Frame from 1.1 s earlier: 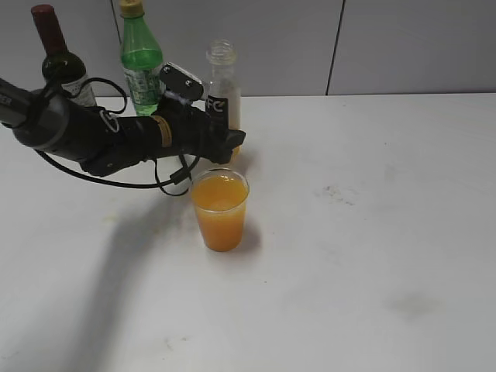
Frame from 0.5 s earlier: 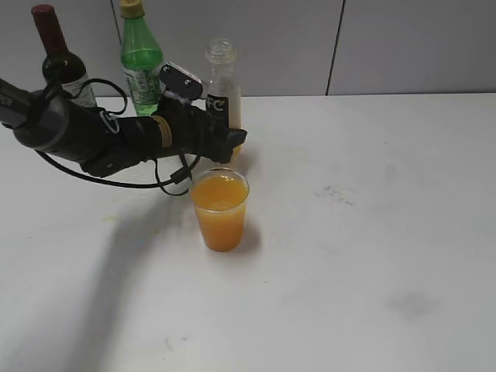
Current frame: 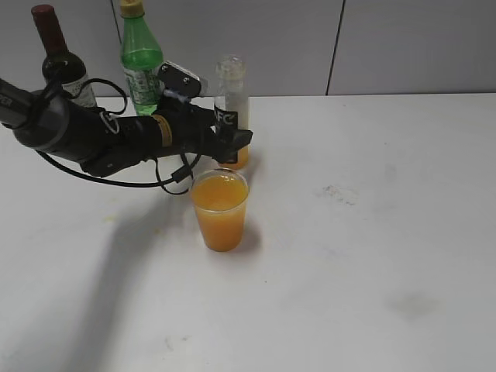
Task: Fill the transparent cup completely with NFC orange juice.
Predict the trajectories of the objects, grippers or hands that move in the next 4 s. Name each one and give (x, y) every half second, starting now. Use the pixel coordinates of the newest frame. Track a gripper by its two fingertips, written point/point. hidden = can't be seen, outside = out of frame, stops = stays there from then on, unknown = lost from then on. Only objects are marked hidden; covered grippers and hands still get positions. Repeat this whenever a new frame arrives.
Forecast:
robot's left gripper: (236, 124)/(264, 146) (237, 104)/(266, 127) (224, 17)/(257, 45) outside outside outside outside outside outside

